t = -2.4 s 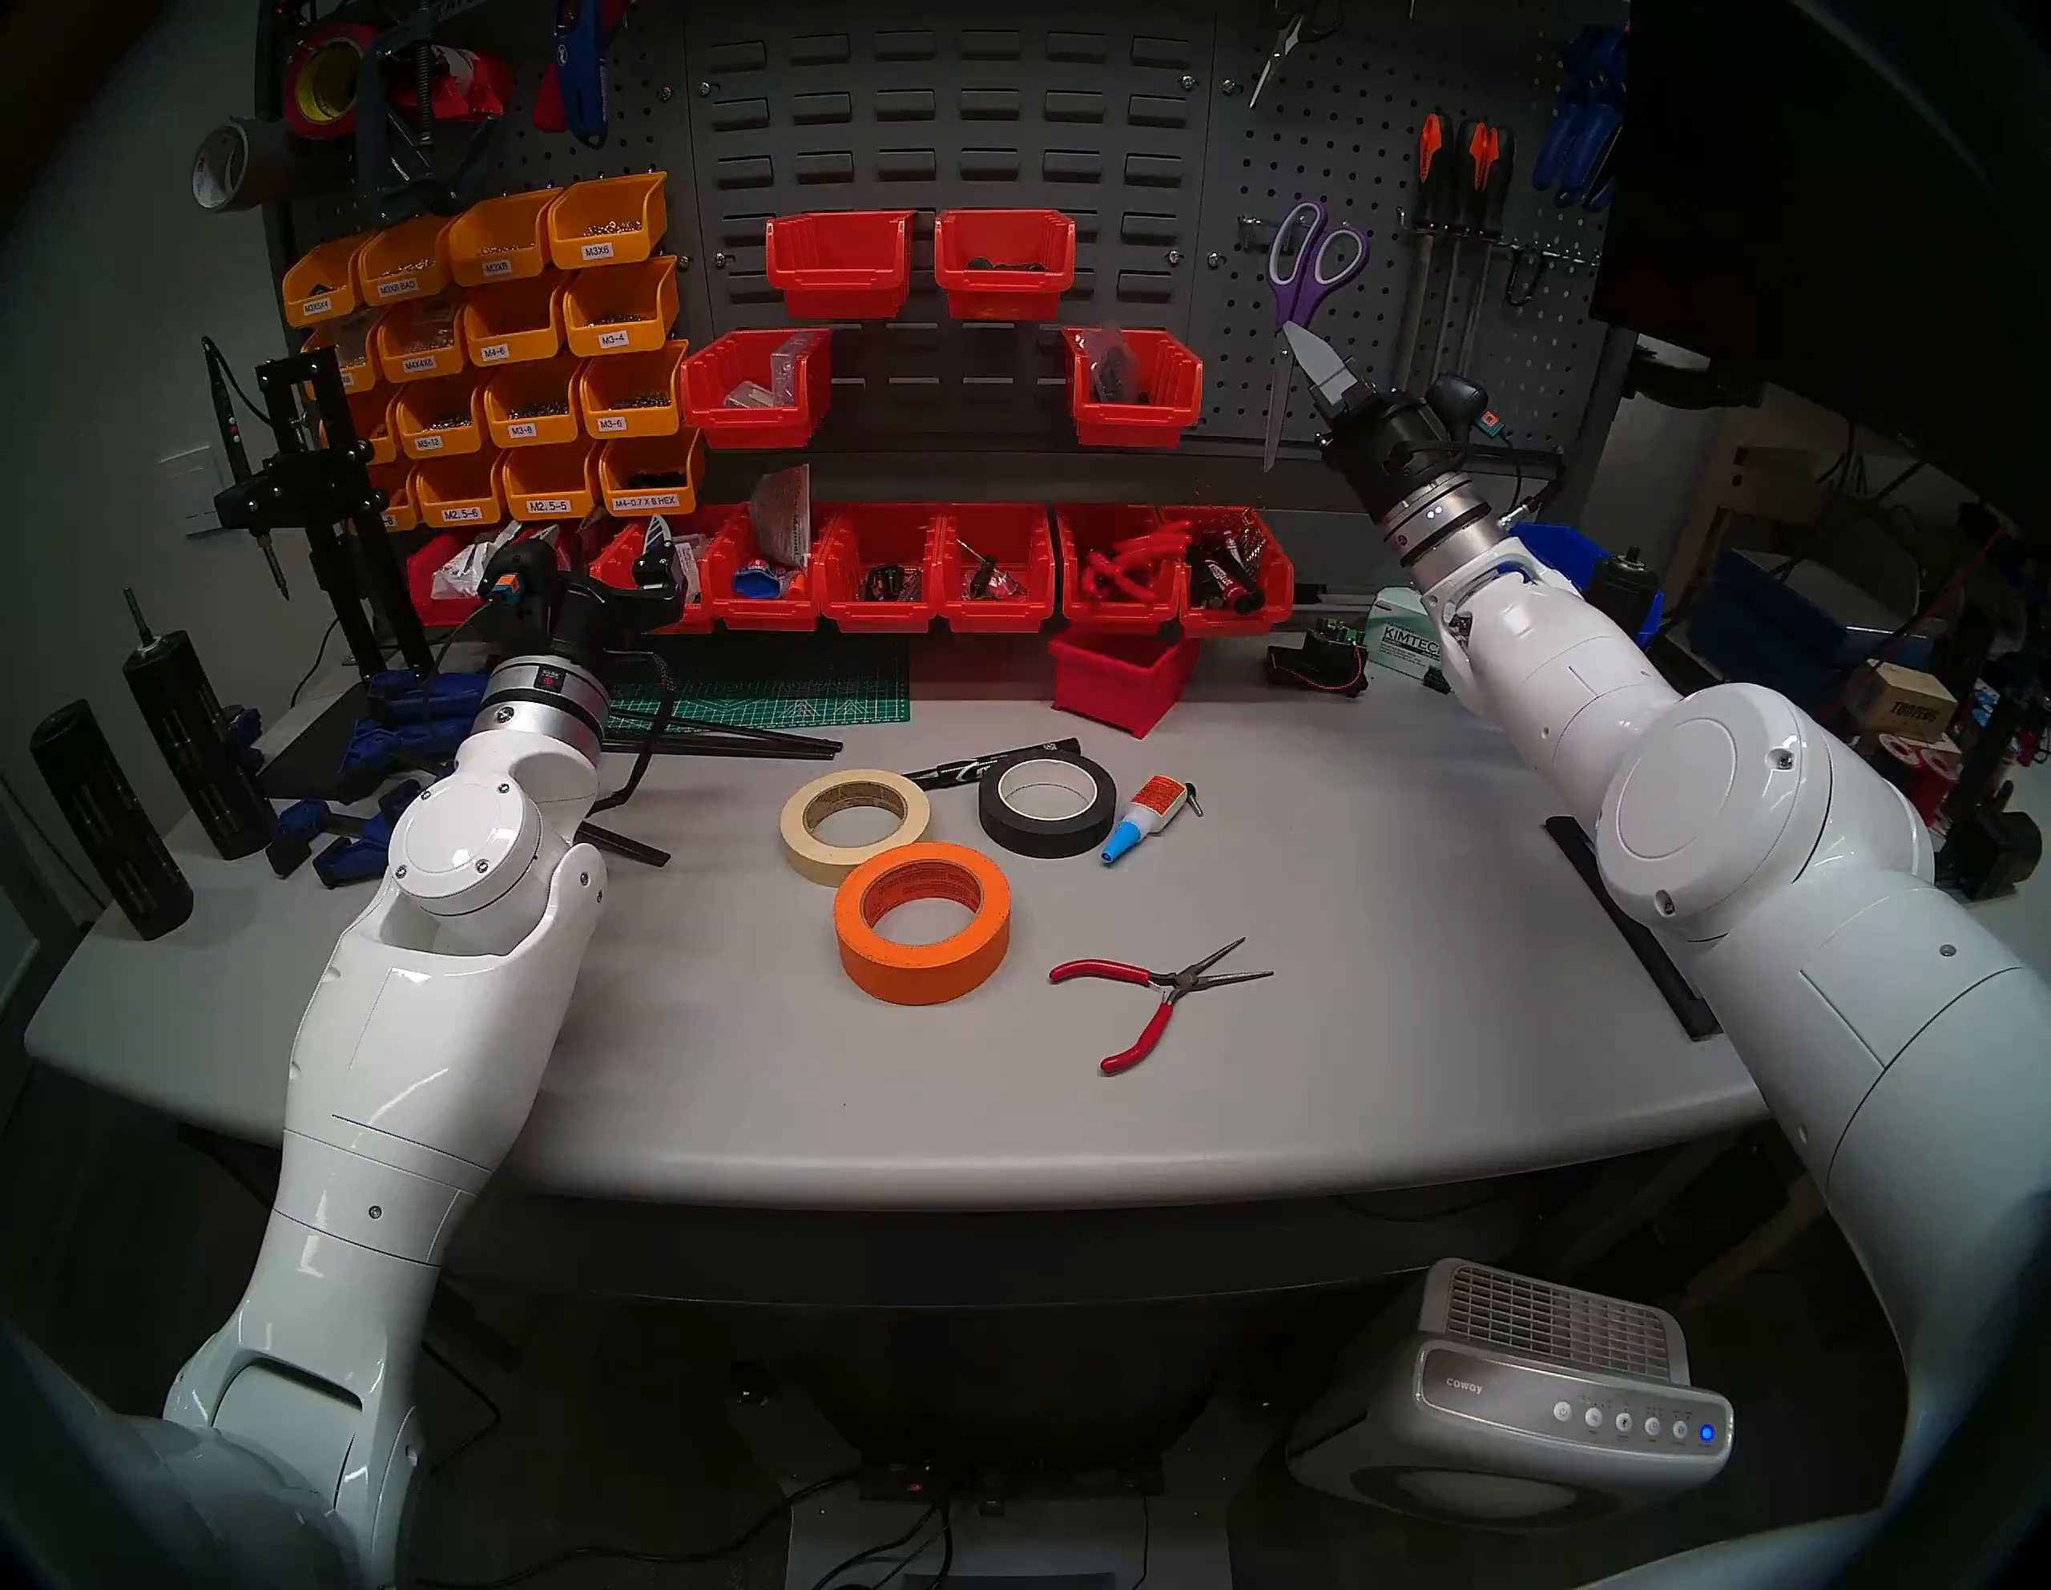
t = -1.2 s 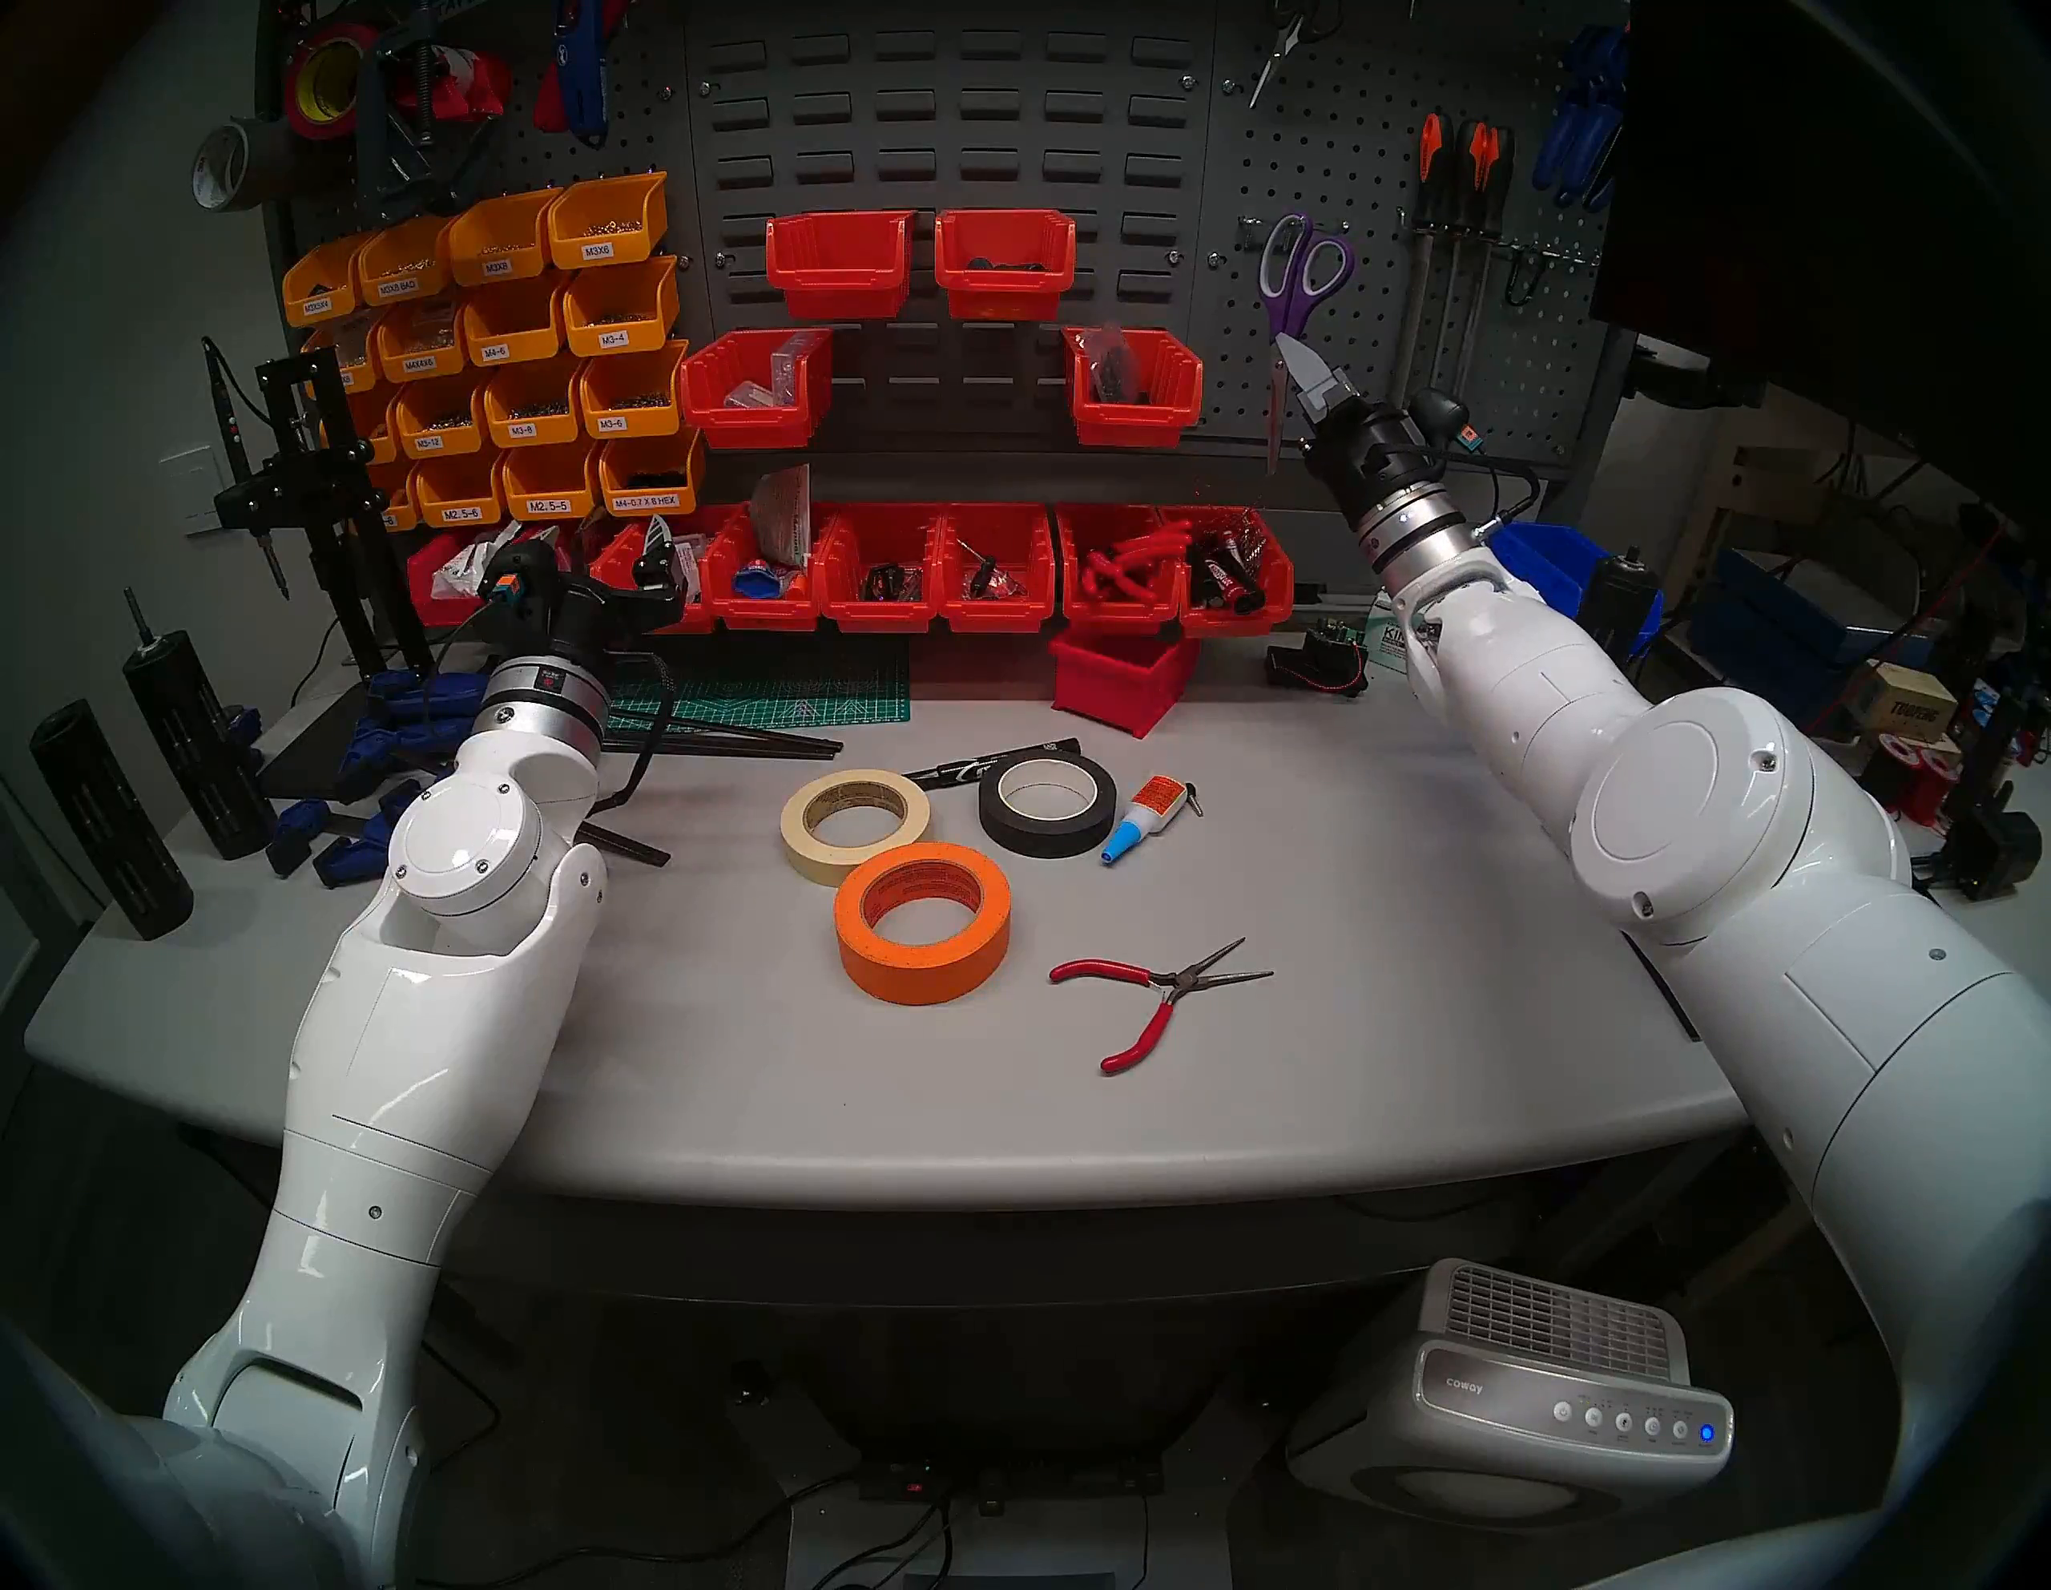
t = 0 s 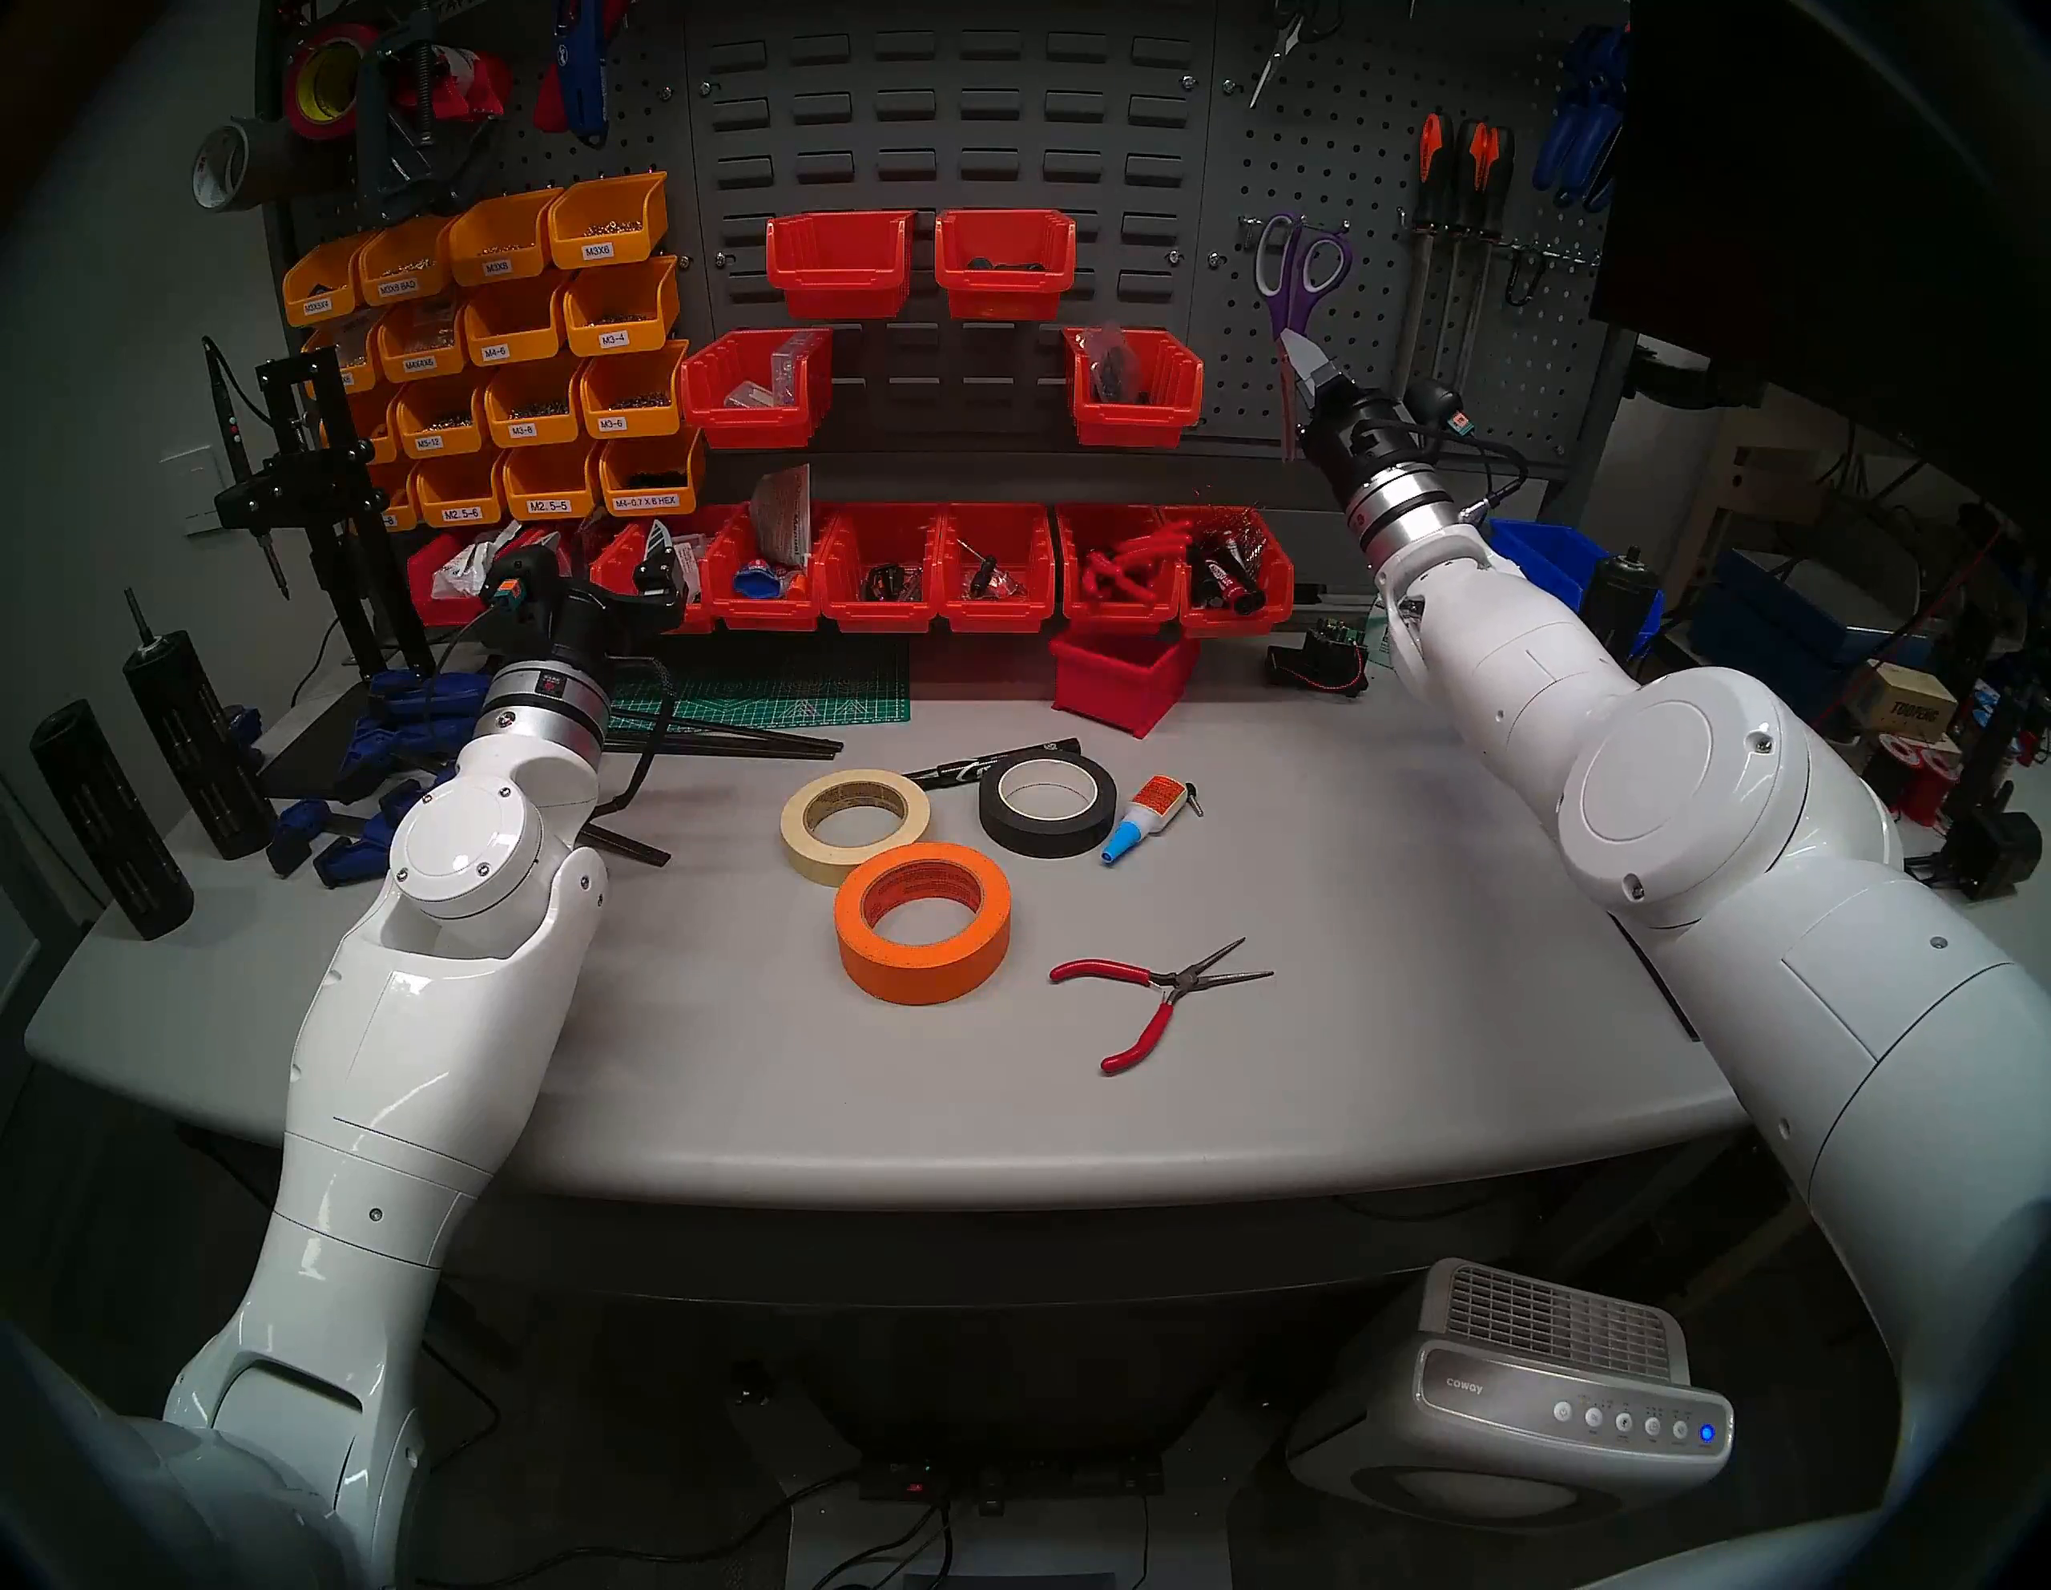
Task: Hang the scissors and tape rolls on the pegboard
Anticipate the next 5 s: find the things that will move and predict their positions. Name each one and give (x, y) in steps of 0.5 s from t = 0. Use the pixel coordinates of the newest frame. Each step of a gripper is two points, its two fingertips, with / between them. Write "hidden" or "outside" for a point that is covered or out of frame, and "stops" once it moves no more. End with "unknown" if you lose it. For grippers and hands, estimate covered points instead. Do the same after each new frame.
robot's right gripper: (1316, 368)/(1316, 367) (1314, 363)/(1313, 362) (1301, 360)/(1300, 358) (1299, 356)/(1297, 355) (1300, 356)/(1296, 352) (1329, 403)/(1275, 365) (1338, 416)/(1280, 382) (1354, 388)/(1293, 362) (1345, 371)/(1286, 358) stops

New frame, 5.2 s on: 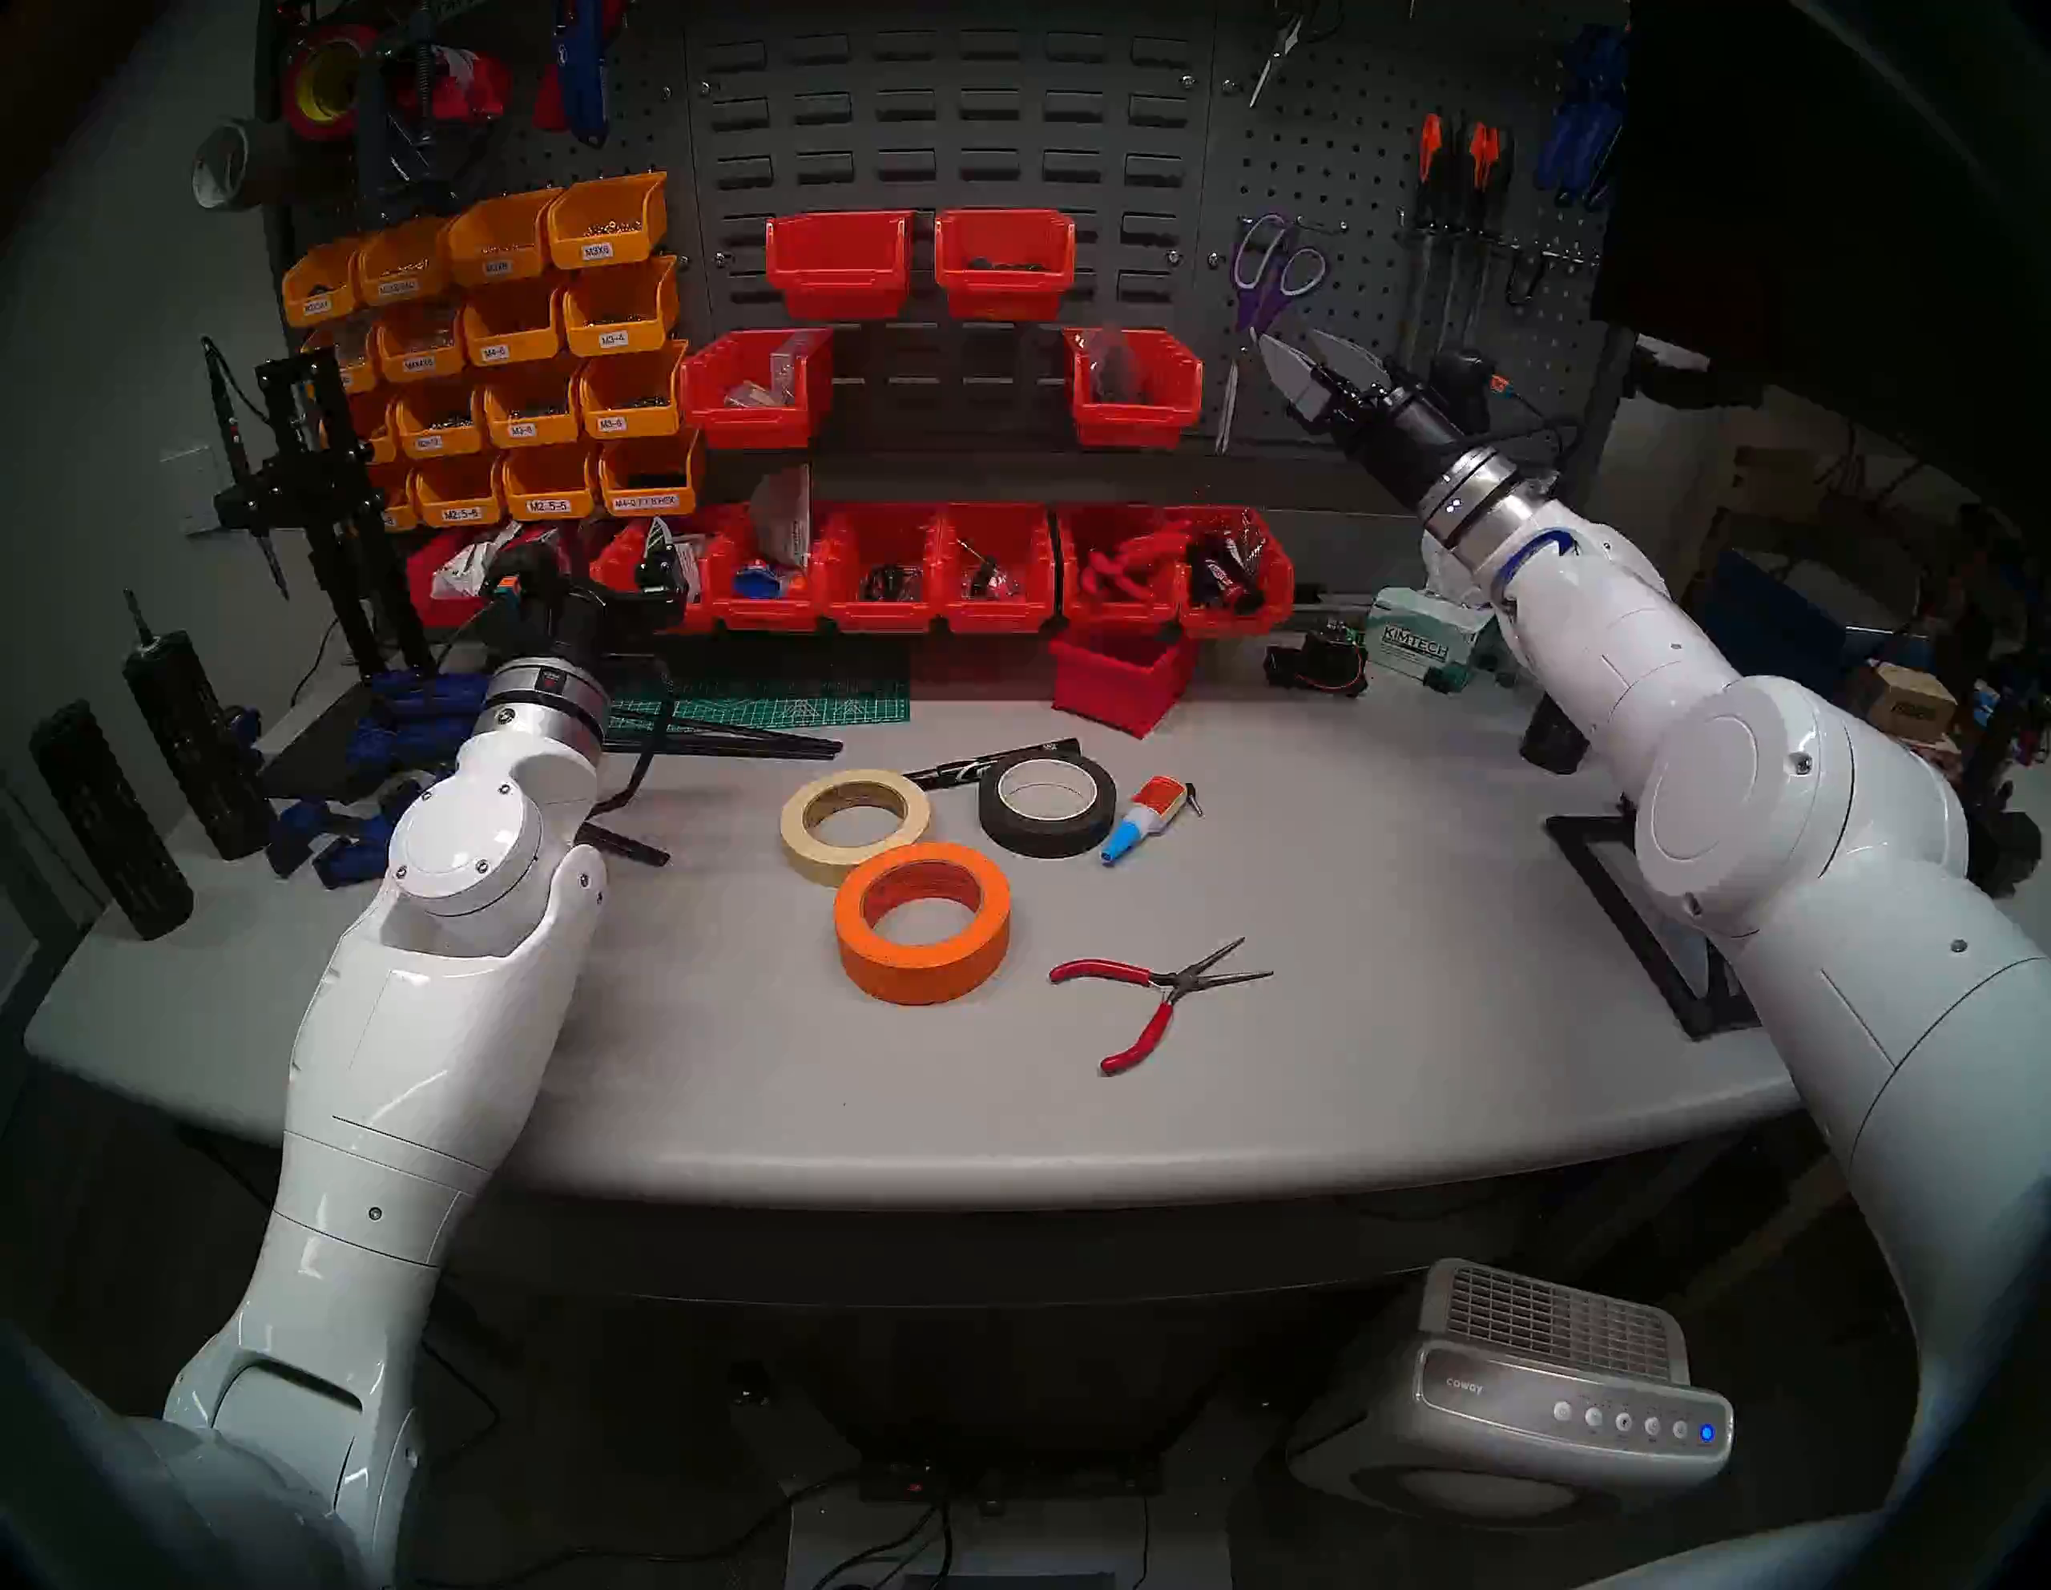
robot's right gripper: (1350, 365)/(1306, 372) (1339, 394)/(1310, 408) (1297, 423)/(1278, 438) (1249, 438)/(1232, 453) (1254, 432)/(1236, 448) (1237, 456)/(1220, 475) (1196, 477)/(1181, 499) (1188, 462)/(1172, 492) (1219, 367)/(1201, 403) (1172, 400)/(1162, 438) (1133, 475)/(1132, 514)

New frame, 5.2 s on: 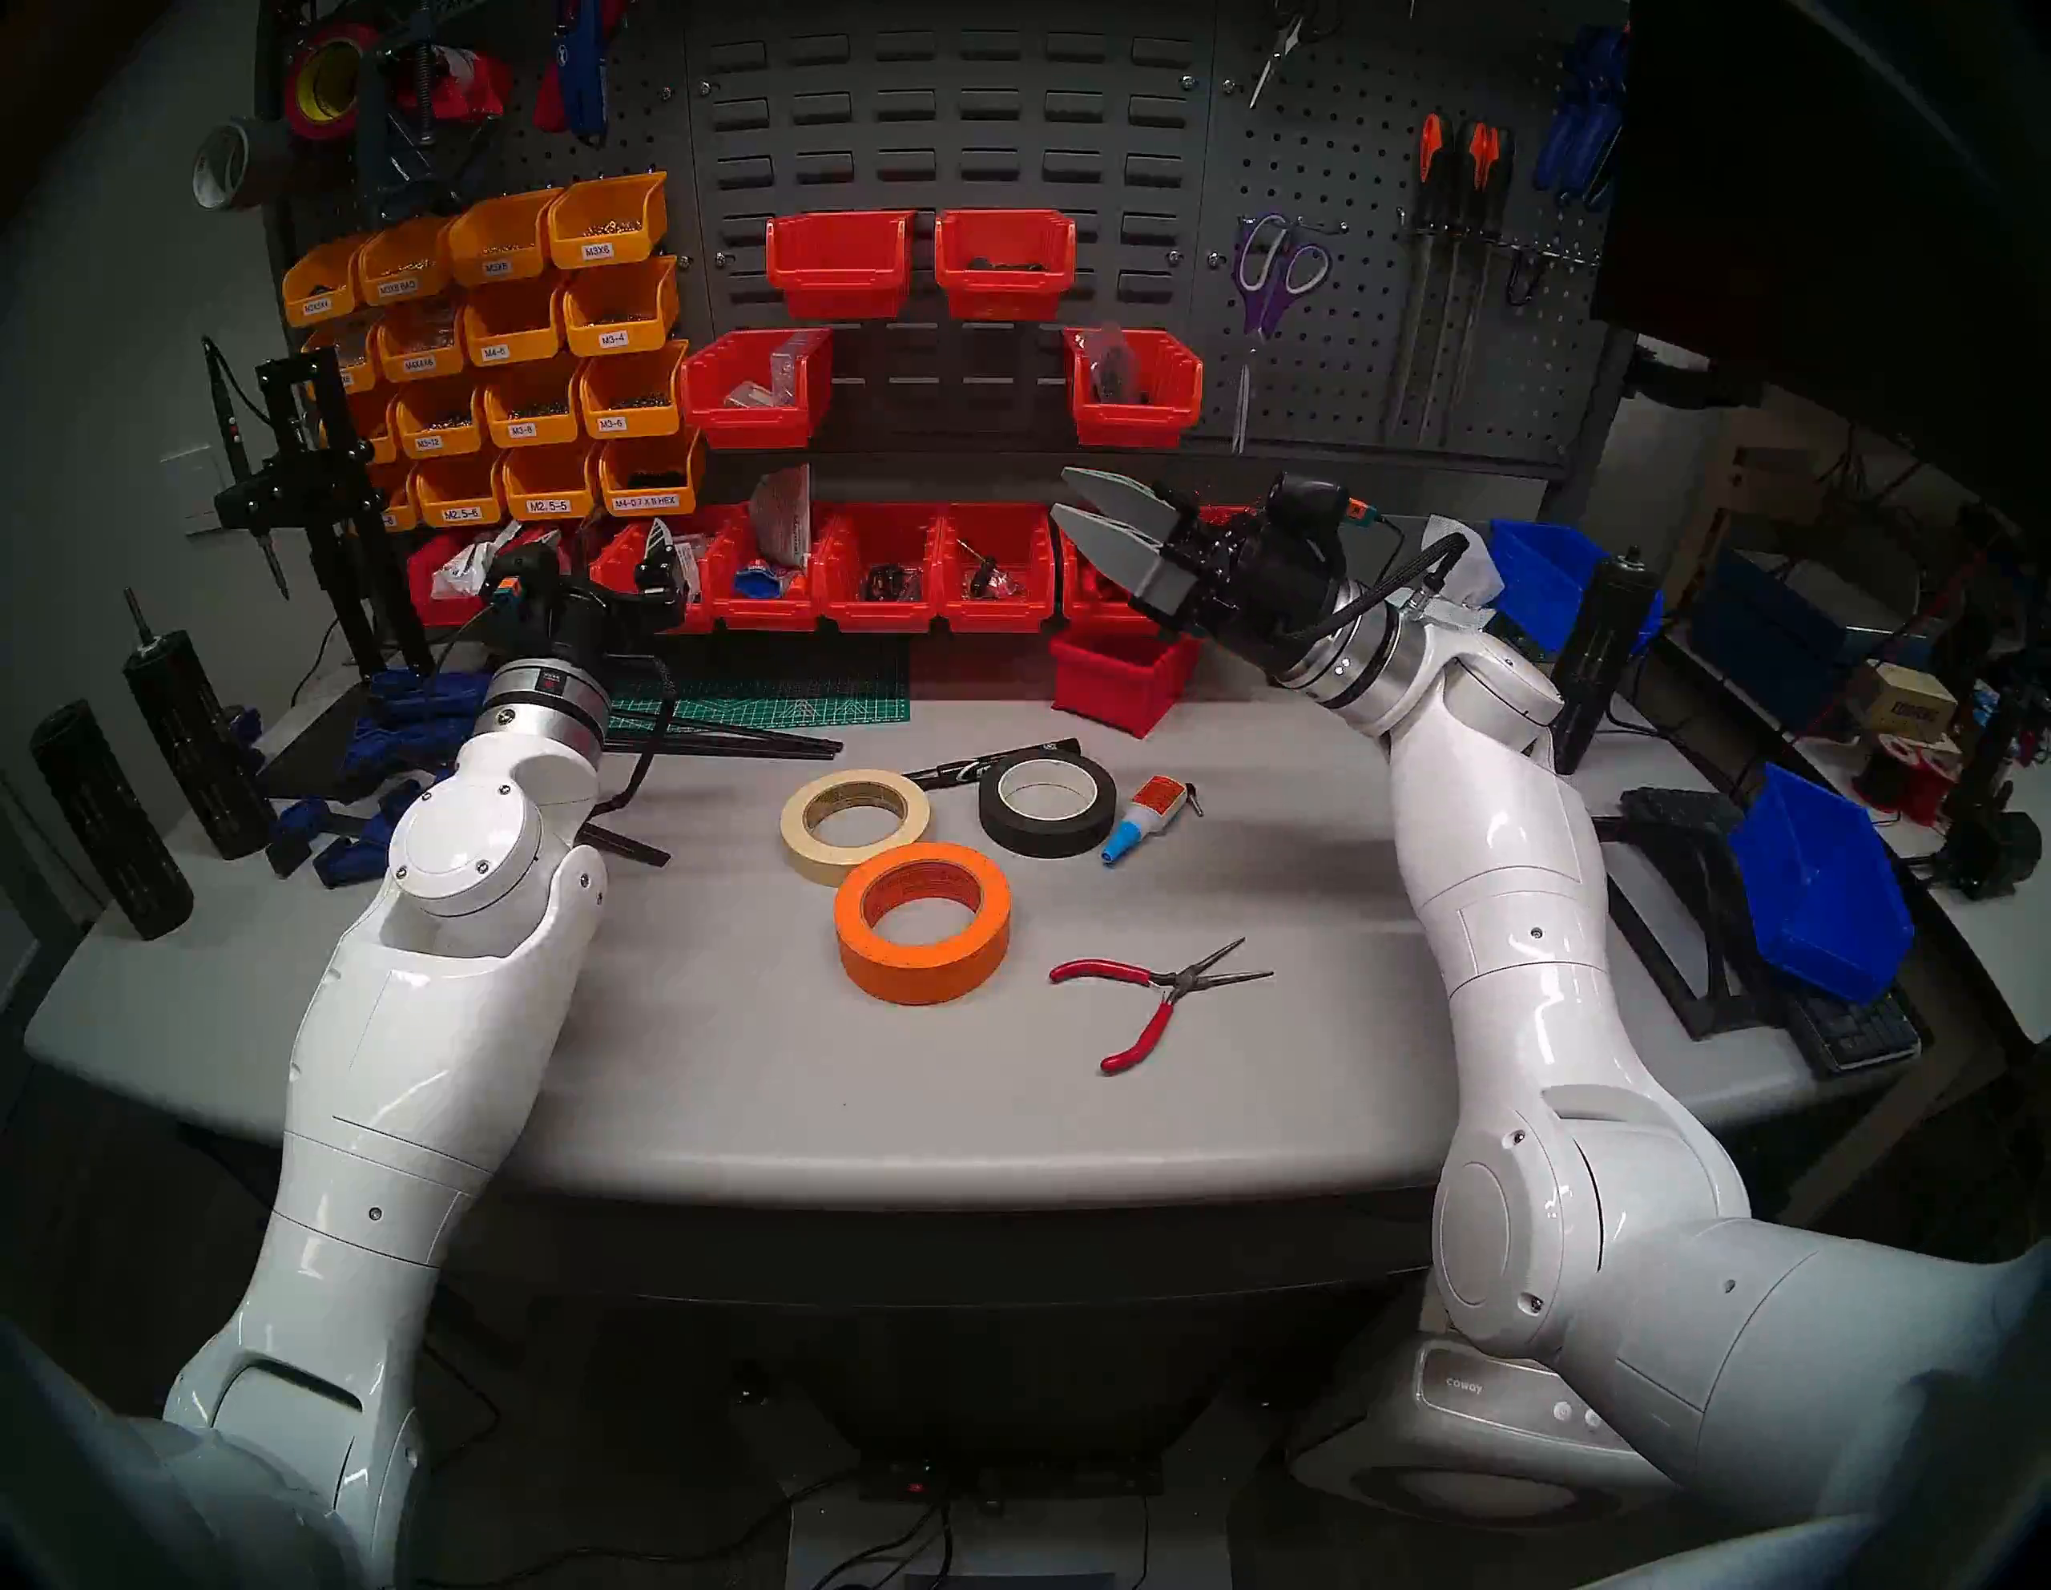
robot's right gripper: (1122, 509)/(1123, 549) (1119, 569)/(1120, 604) (1137, 579)/(1128, 607) (1147, 589)/(1127, 610) (1154, 601)/(1126, 615) (1114, 628)/(1086, 642) (1051, 701)/(1022, 725) (1064, 707)/(1027, 729) (1044, 731)/(1006, 746) (1020, 794)/(984, 810) (1035, 828)/(1003, 848)

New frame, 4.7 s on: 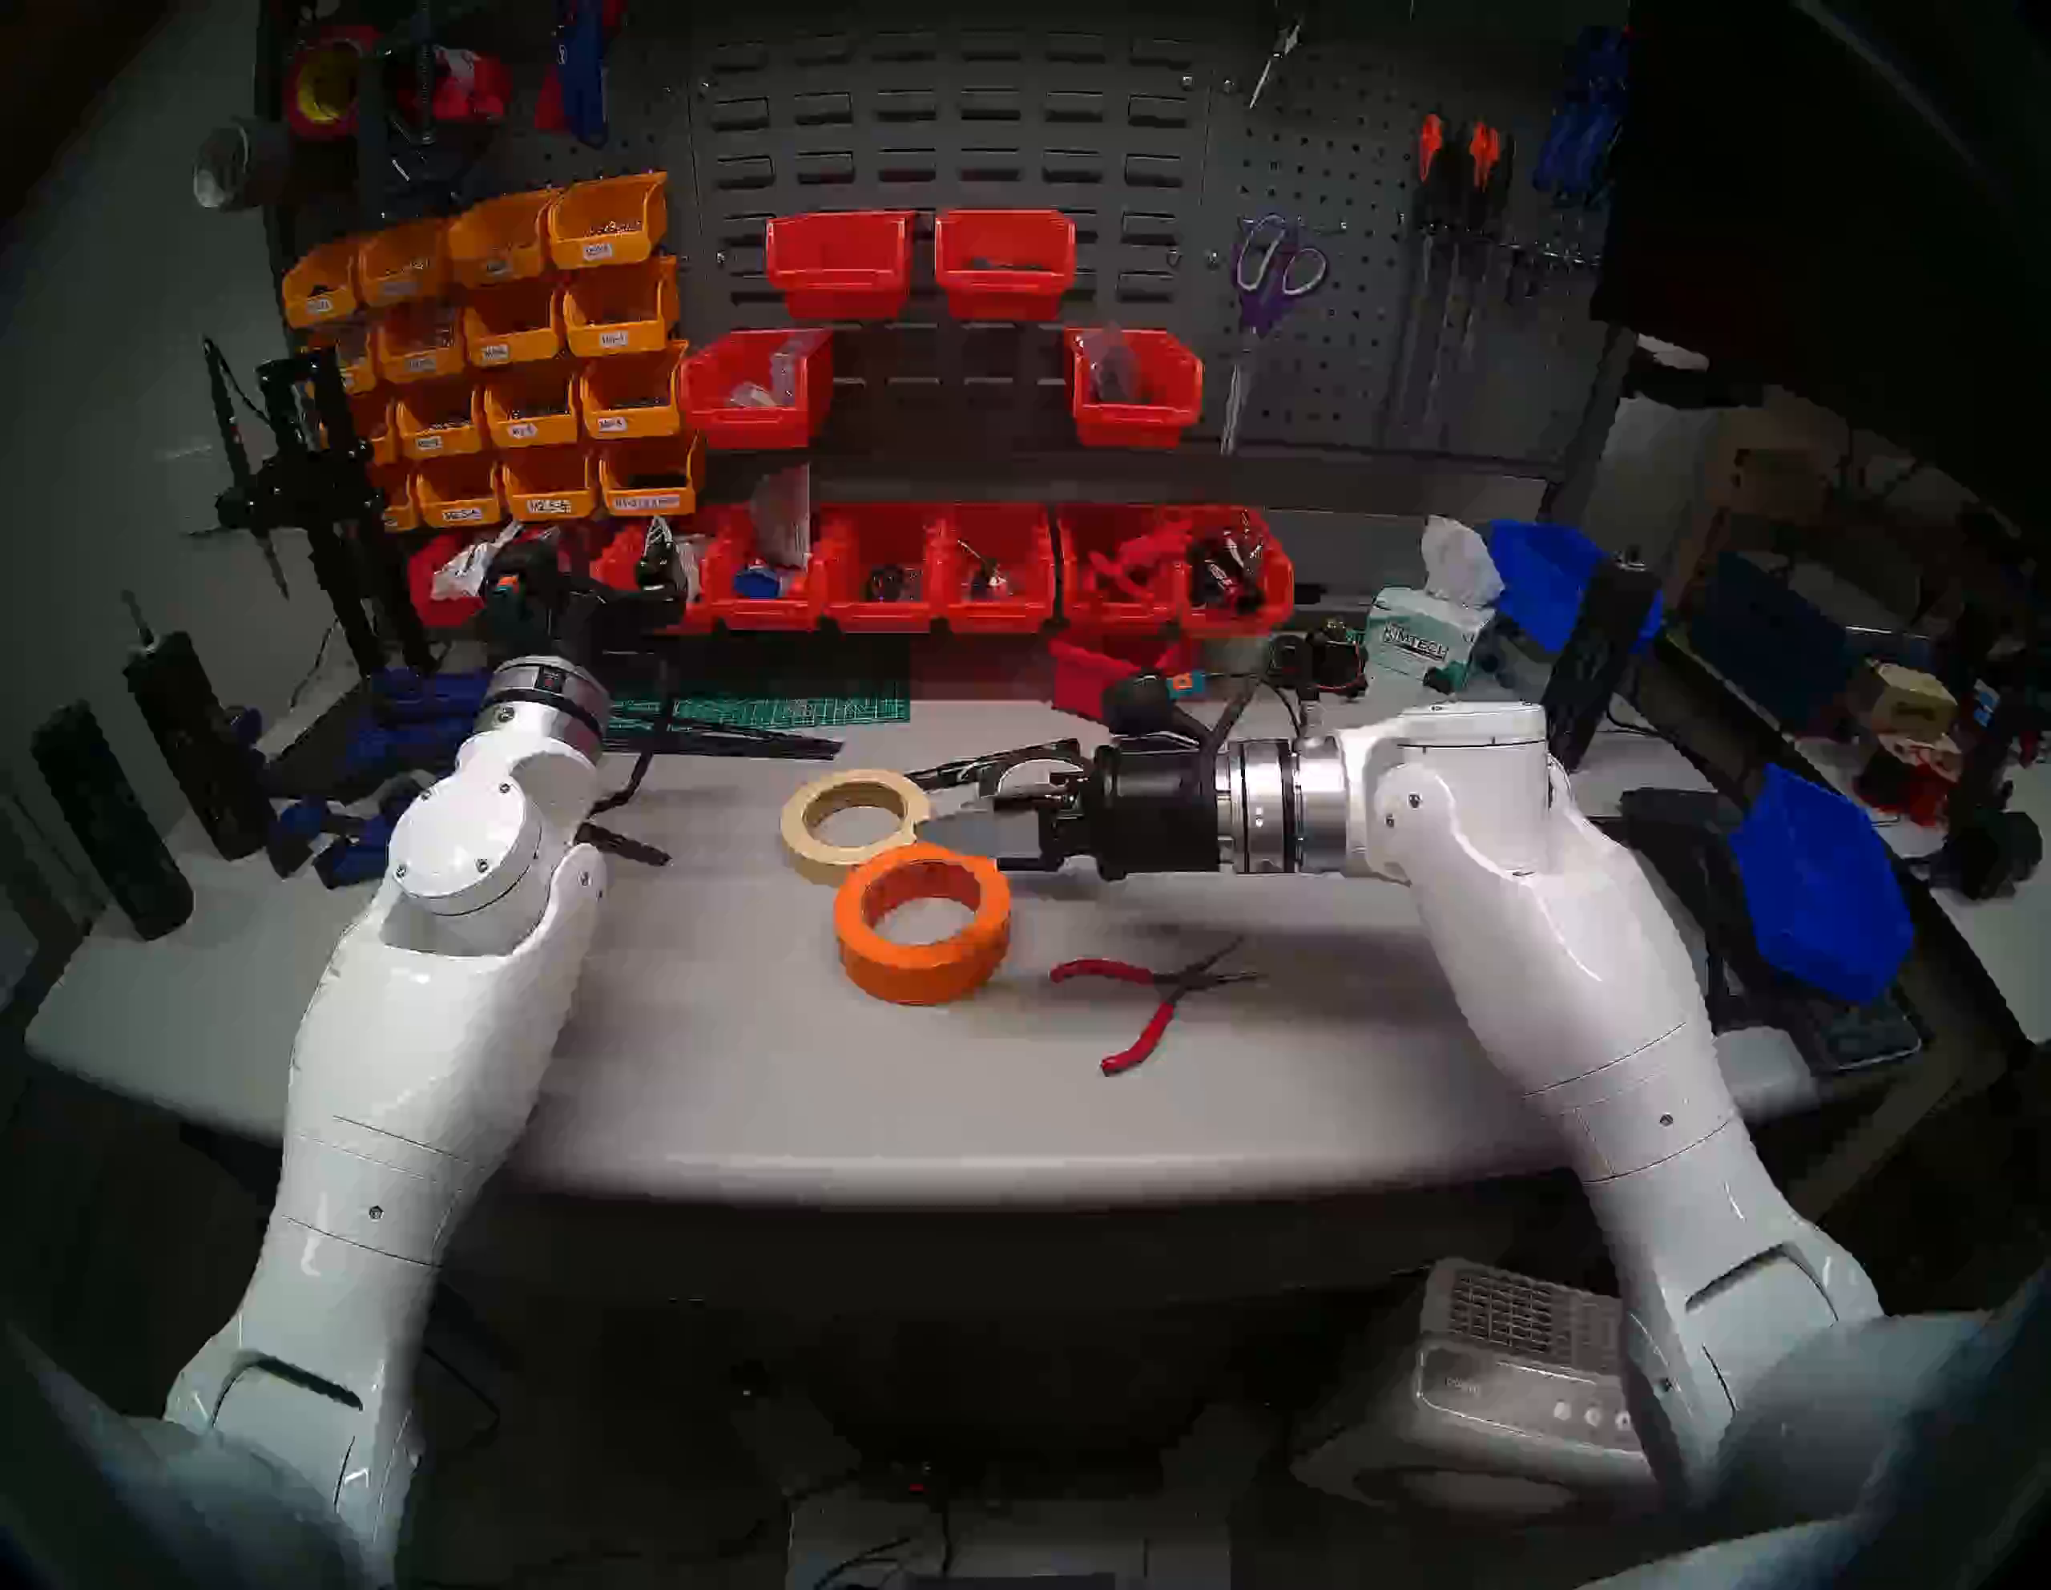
orange tape roll: (923, 923) (923, 923) (923, 923) (923, 923) (920, 923) (920, 921) (918, 921) (915, 923) (929, 940) (959, 968) (971, 971)
robot's right gripper: (1022, 813)/(988, 831) (1041, 837)/(1010, 859) (1023, 867)/(993, 897) (1016, 861)/(985, 896) (1027, 850)/(993, 885) (1037, 847)/(1004, 888) (1038, 864)/(1006, 904) (1024, 879)/(991, 924) (1022, 873)/(987, 921) (1028, 870)/(1007, 902) (1033, 897)/(1031, 901)

